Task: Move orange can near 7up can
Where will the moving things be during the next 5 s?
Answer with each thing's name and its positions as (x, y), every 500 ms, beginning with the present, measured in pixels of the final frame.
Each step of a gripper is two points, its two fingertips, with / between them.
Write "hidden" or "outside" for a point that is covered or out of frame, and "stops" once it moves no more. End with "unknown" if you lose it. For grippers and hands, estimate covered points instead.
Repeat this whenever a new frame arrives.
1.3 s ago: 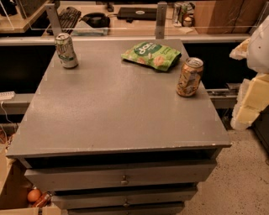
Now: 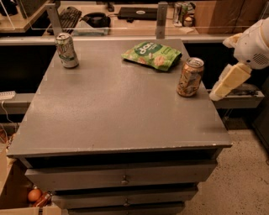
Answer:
orange can: (190, 77) (190, 77) (190, 77) (189, 76) (187, 74) (183, 69) (178, 64) (165, 57) (136, 46) (111, 45) (91, 48)
robot gripper: (214, 97)/(225, 42) (204, 93)/(216, 46) (194, 91)/(206, 49) (183, 86)/(193, 56) (179, 79)/(188, 58) (174, 74)/(183, 53) (169, 68)/(178, 47) (156, 61)/(166, 40) (128, 51)/(137, 30) (103, 48)/(112, 29) (83, 50)/(92, 33)

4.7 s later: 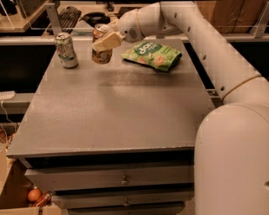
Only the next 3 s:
orange can: (102, 44) (90, 50) (89, 53) (91, 52) (93, 52) stops
robot gripper: (95, 47)/(103, 29) (82, 51)/(92, 34) (81, 55)/(90, 38) (81, 53)/(90, 36) (78, 56)/(90, 32) (89, 57)/(105, 28) (112, 54)/(129, 23)

